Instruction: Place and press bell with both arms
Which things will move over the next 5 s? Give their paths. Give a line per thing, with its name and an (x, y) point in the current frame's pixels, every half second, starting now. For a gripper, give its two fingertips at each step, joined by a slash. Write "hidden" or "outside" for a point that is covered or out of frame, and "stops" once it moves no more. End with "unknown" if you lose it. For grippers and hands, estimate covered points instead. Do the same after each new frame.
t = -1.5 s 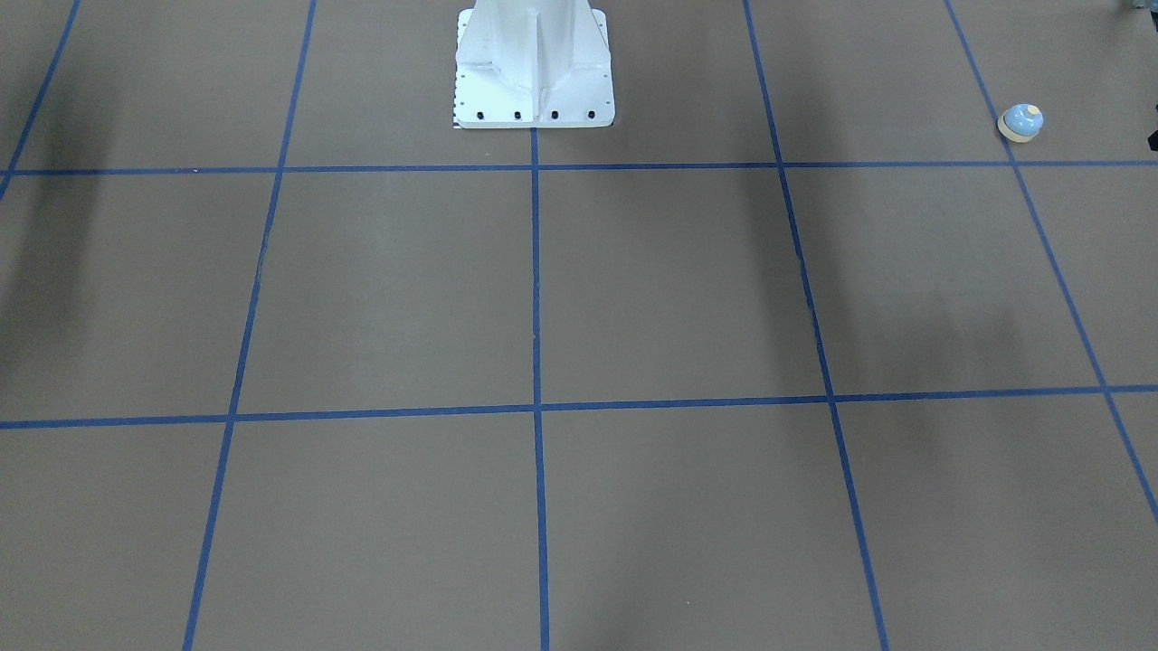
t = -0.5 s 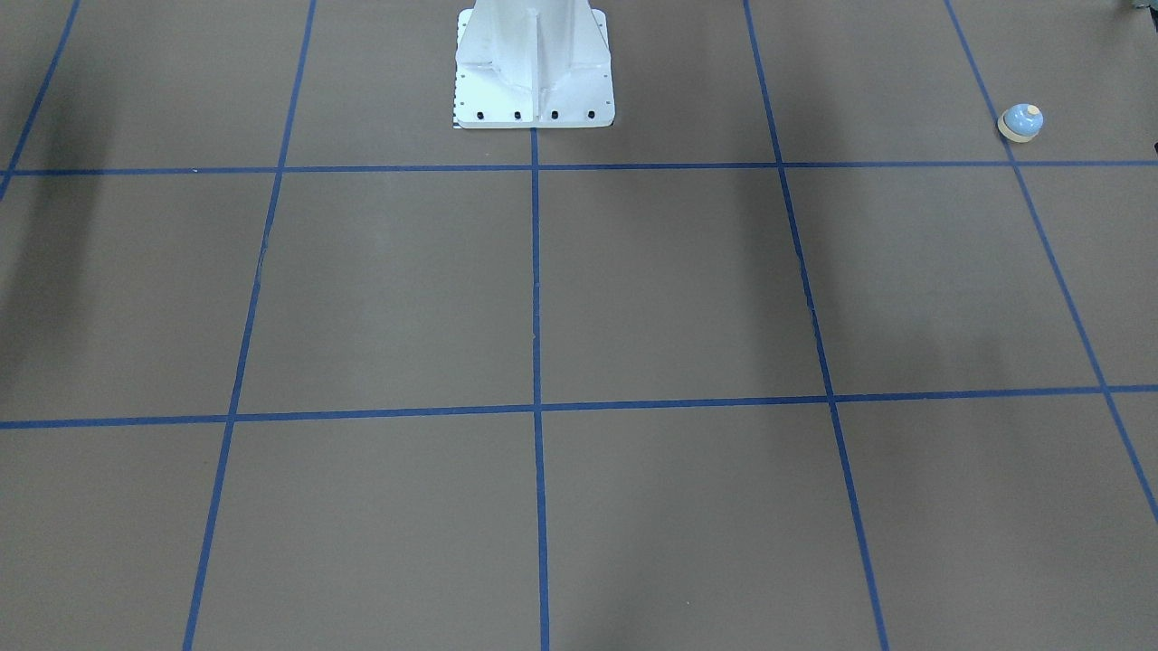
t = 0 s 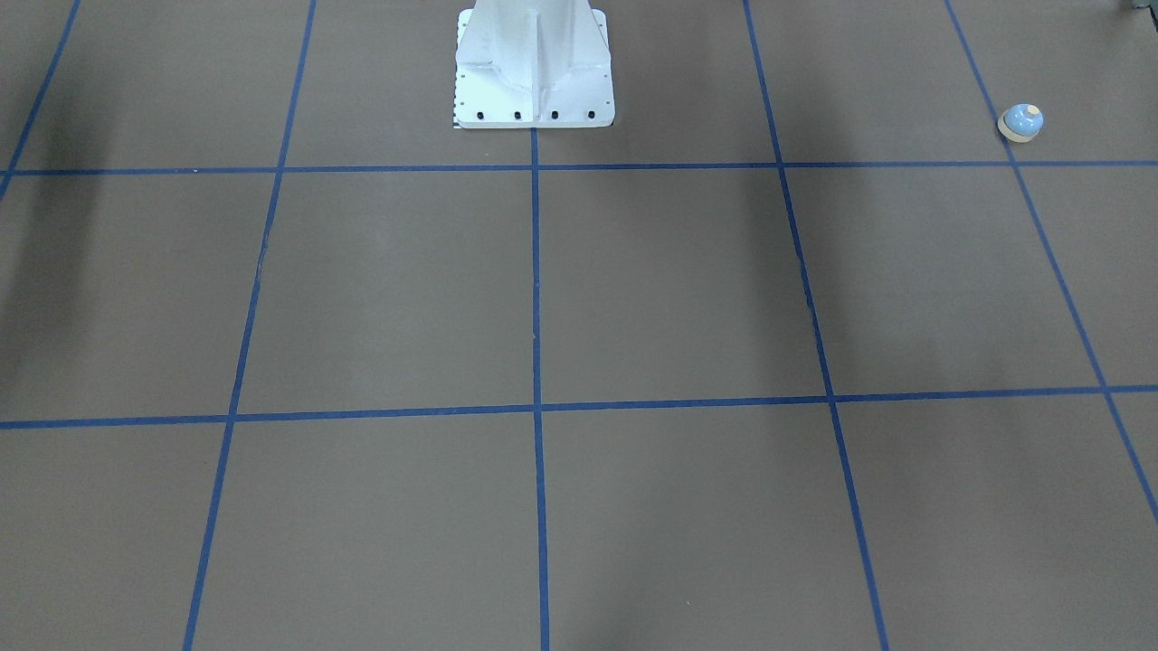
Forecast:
robot's left gripper: outside outside/(1131, 198) (1120, 223)/(1059, 207) (1081, 175)/(1028, 161) (1046, 136)/(998, 124) (1043, 113)/(995, 102) (1039, 114)/(991, 105) (1046, 119)/(996, 109) (1042, 129)/(993, 120) stops

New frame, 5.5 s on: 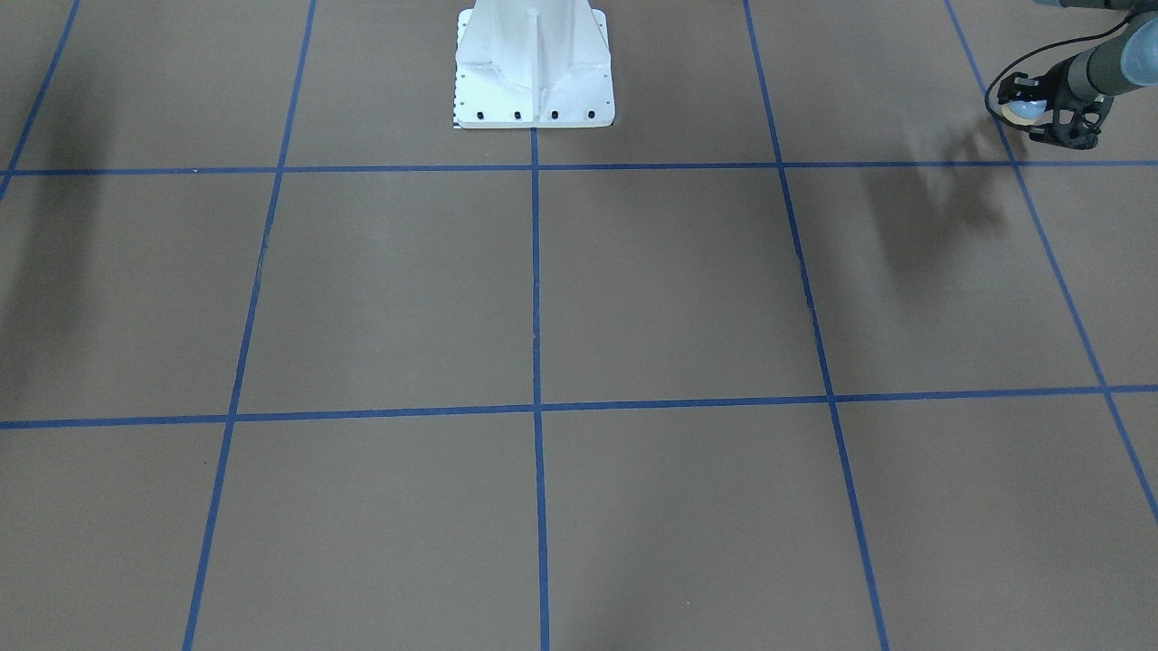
small blue bell: (1024, 109) (968, 135) (908, 163) (818, 210) (751, 244) hidden hidden hidden hidden (536, 365) (536, 365)
robot's left gripper: (1036, 107)/(1000, 100) (1001, 115)/(965, 106) (921, 166)/(881, 157) (811, 216)/(764, 211) (680, 287)/(632, 288) (593, 336)/(547, 339) (568, 342)/(524, 345) (561, 341)/(513, 342) (573, 349)/(508, 351) (652, 355)/(578, 350) (880, 354)/(799, 339)
robot's right gripper: outside outside outside outside outside outside outside outside outside outside (68, 291)/outside

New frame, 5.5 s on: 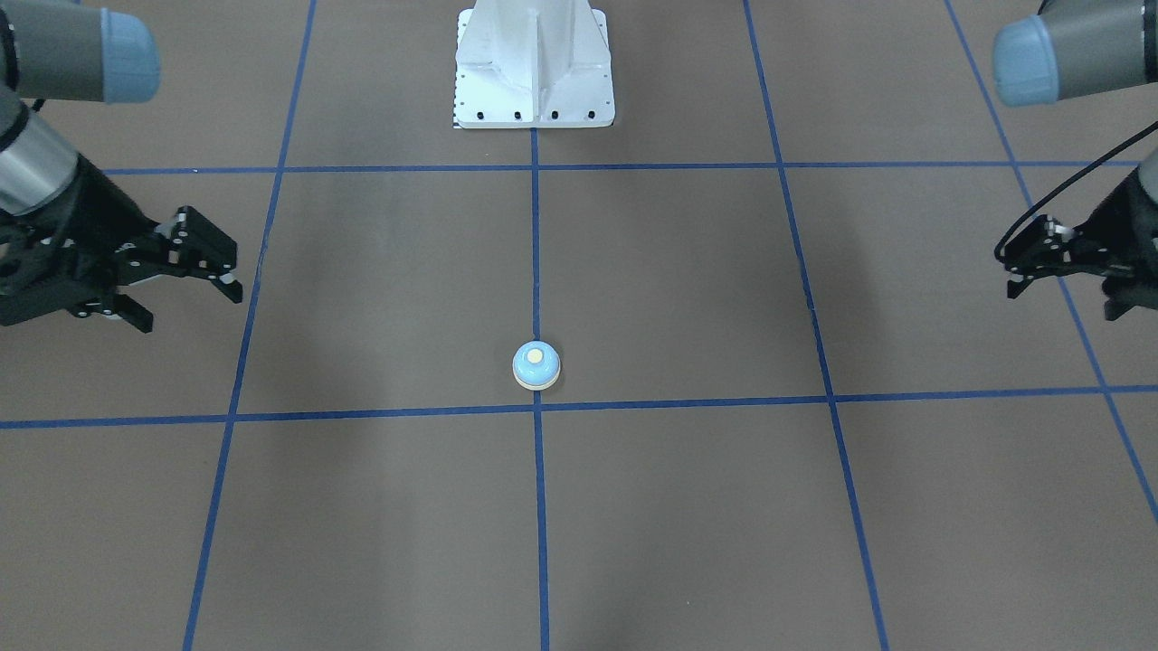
robot's left gripper: (1095, 314)/(1006, 293) outside/(1123, 220) outside outside outside outside outside outside outside outside outside
robot's right gripper: (238, 302)/(154, 329) (414, 296)/(330, 317) (545, 316)/(464, 331) (555, 357)/(514, 363) (532, 361)/(532, 361) (542, 361)/(542, 361) (541, 361)/(541, 361) (540, 361)/(540, 361) (547, 361)/(547, 361) (533, 383)/(513, 386) (399, 410)/(317, 419)

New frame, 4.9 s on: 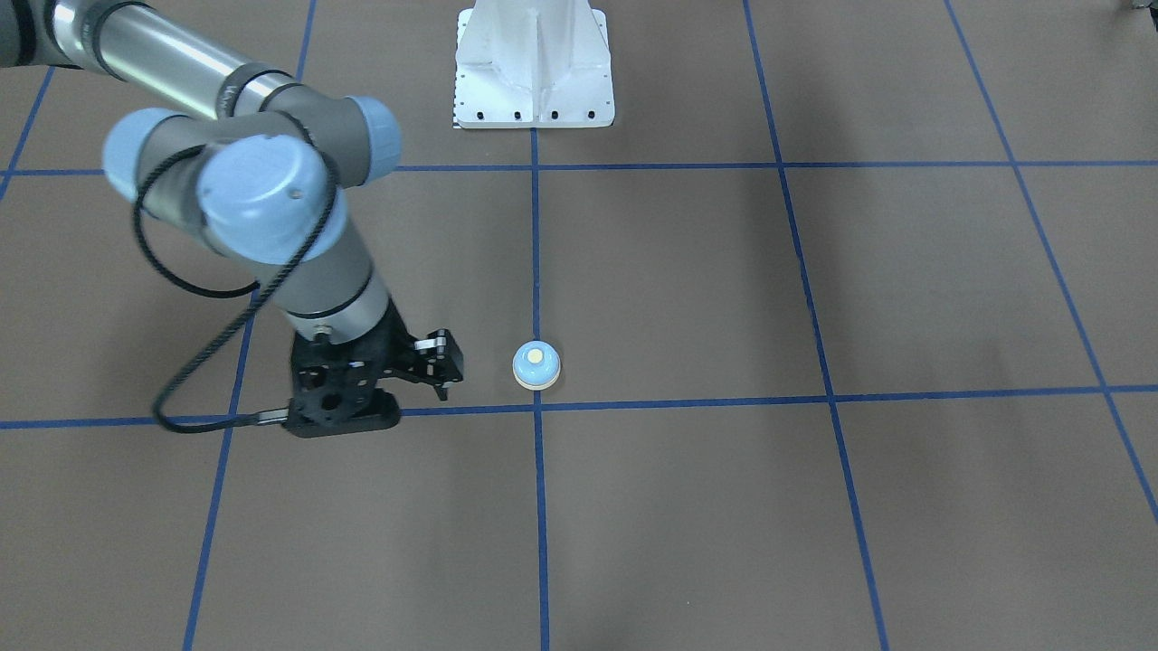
robot's left gripper: outside outside outside outside/(1155, 167) outside stops
robot's right gripper: (420, 409)/(345, 416) (130, 416)/(38, 434) outside outside outside outside stops

